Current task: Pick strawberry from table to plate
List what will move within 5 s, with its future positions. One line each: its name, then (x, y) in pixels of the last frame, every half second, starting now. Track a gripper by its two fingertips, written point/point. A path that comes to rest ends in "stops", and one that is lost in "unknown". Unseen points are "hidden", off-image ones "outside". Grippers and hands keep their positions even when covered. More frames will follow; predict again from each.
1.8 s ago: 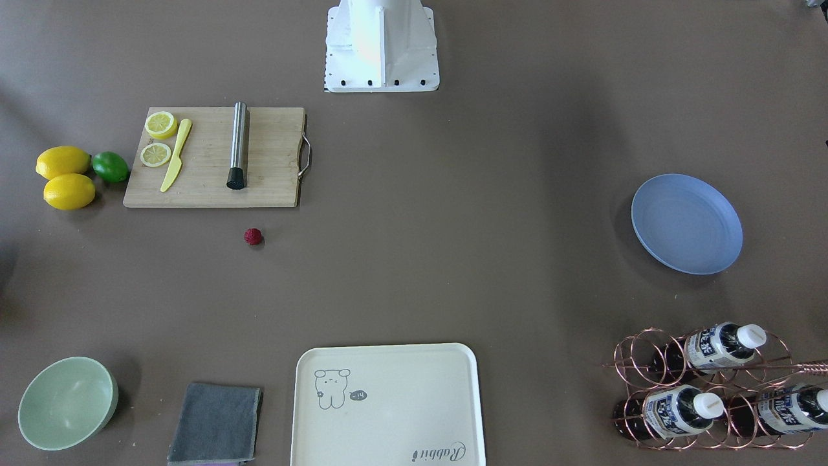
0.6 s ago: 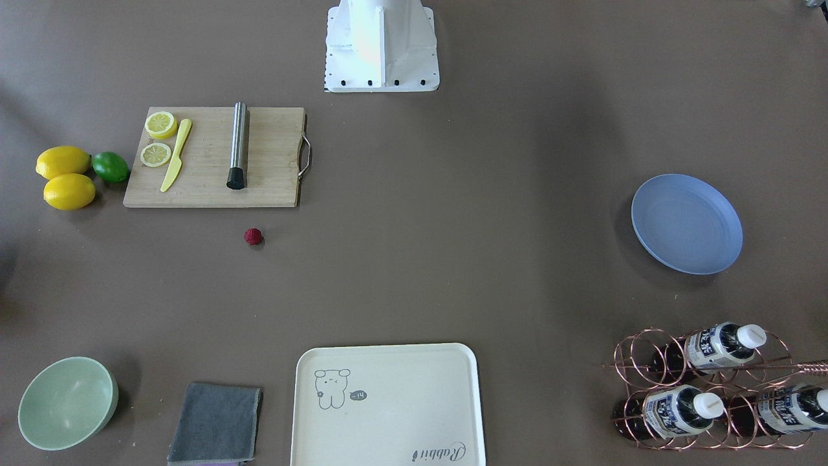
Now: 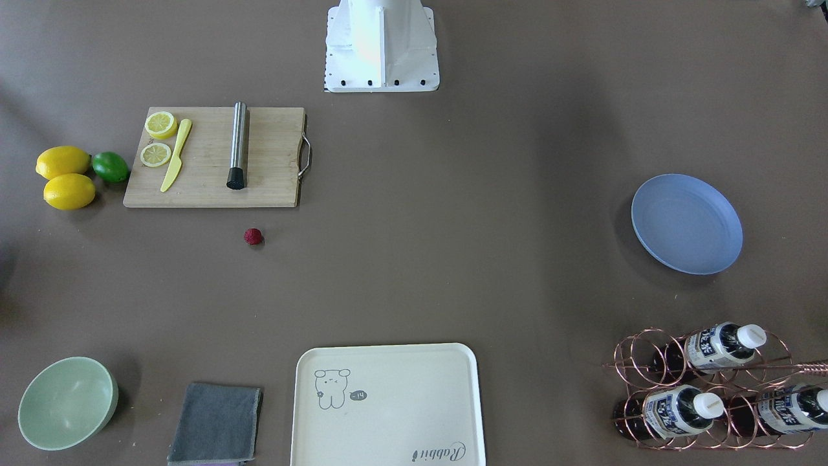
robot's left gripper: outside outside outside outside outside/(814, 163) (811, 206)/(770, 205) (779, 229)/(739, 226) (758, 234)/(722, 231) (755, 232)/(723, 228) (753, 229)/(725, 226) (737, 229)/(733, 228)

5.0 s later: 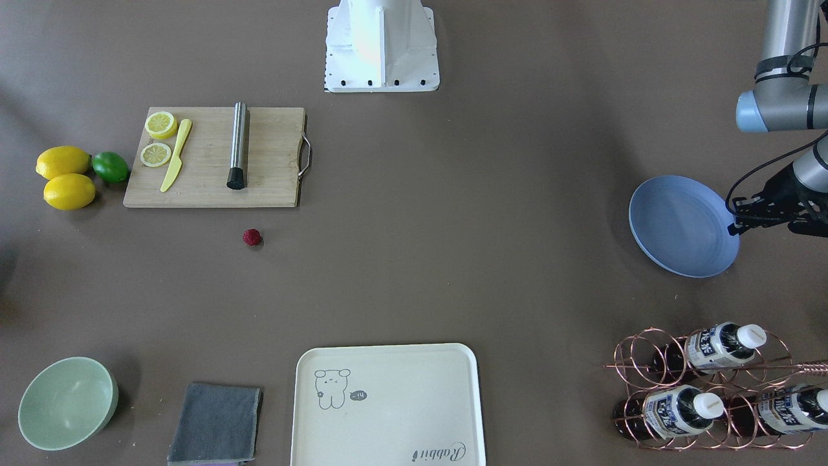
blue plate: (684, 227) (629, 222) (573, 218) (510, 211) (441, 200) (390, 192) stops
red strawberry: (254, 237) (254, 237) (254, 237) (254, 237) (254, 237) (254, 237) (254, 237) (254, 237) (280, 224) (315, 207) (351, 190)
robot's left gripper: (737, 229)/(732, 228) (714, 218)/(712, 218) (656, 209)/(654, 209) (559, 208)/(557, 208) (478, 189)/(476, 189) (446, 183)/(444, 183) (443, 182)/(441, 182) (446, 181)/(437, 181) (457, 176)/(426, 176) (501, 187)/(469, 188) (599, 203)/(563, 202)
robot's right gripper: outside outside outside (116, 190)/(63, 198) (209, 202)/(159, 205) (251, 224)/(204, 226) (269, 234)/(224, 235) (269, 238)/(233, 239) (260, 239)/(245, 240) (274, 221)/(258, 222) (347, 189)/(331, 189)

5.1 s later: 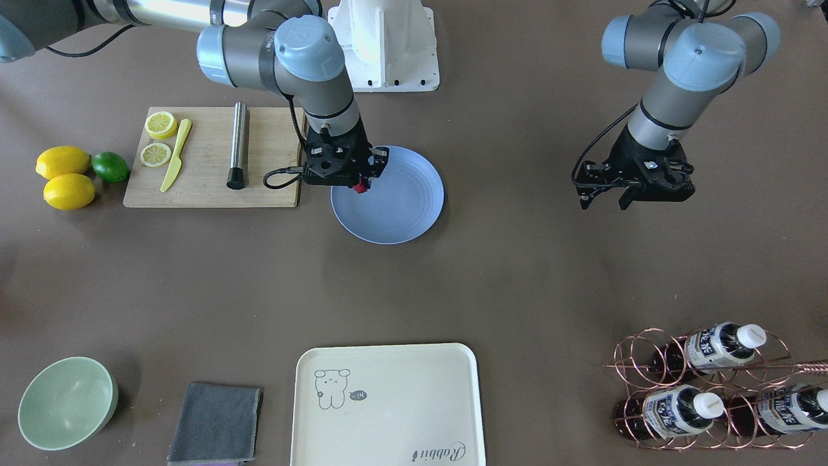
red strawberry: (361, 185) (369, 189) (376, 193) stops
robot's left gripper: (621, 203)/(585, 203) (646, 204)/(609, 204) (646, 204)/(610, 204) (647, 202)/(611, 202) (688, 184)/(651, 183) (764, 169)/(725, 165) (820, 161)/(775, 154) outside/(791, 153) outside/(797, 152) stops
robot's right gripper: (366, 187)/(351, 186) (393, 191)/(378, 191) (398, 195)/(377, 194) (394, 200)/(349, 197) (239, 218)/(186, 218) (5, 214)/outside outside outside stops

